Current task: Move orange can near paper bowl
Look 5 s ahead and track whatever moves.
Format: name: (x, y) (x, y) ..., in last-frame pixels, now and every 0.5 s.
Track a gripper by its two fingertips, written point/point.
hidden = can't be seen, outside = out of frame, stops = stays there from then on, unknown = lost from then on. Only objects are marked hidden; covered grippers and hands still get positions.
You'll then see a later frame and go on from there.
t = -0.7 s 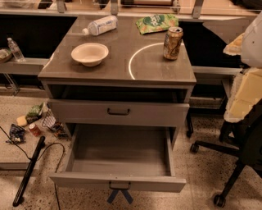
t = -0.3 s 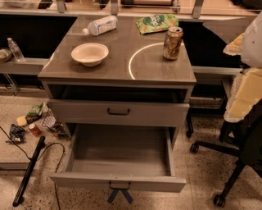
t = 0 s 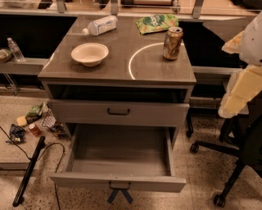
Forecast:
orange can: (173, 43) (173, 43) (173, 43) (173, 43) (173, 43) (173, 43) (172, 43) (172, 43) (164, 41) (147, 40) (122, 43)
robot gripper: (223, 114)/(223, 49) (199, 96)/(215, 50) (187, 82)/(211, 46) (180, 72)/(207, 41) (174, 66)/(196, 41) (167, 61)/(185, 42) (165, 57)/(178, 42) (165, 53)/(173, 42) (157, 50)/(164, 40) (140, 50)/(148, 40) (116, 53)/(125, 43)

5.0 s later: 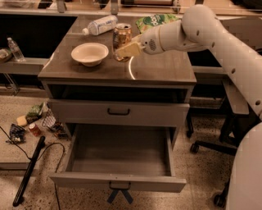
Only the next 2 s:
orange can: (122, 43) (110, 46) (106, 49) (106, 53) (106, 57)
robot gripper: (116, 53)/(125, 43) (105, 56)/(114, 45) (104, 58)/(117, 43) (109, 61)/(127, 40) (113, 63)/(138, 37)

